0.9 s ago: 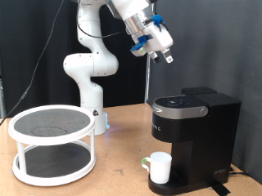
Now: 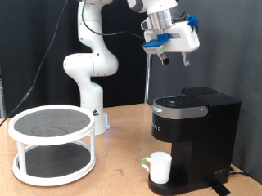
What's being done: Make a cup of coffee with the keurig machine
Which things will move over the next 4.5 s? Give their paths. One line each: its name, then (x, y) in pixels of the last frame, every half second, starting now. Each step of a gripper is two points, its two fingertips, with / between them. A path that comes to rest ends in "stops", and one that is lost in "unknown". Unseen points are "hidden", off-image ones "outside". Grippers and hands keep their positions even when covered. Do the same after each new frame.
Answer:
gripper: (168, 64)/(185, 66) (170, 71)/(188, 71) (169, 80)/(186, 81) (168, 87)/(182, 89) (171, 94)/(175, 95) (173, 99)/(173, 99) (173, 101)/(173, 101) (172, 101)/(172, 101) stops

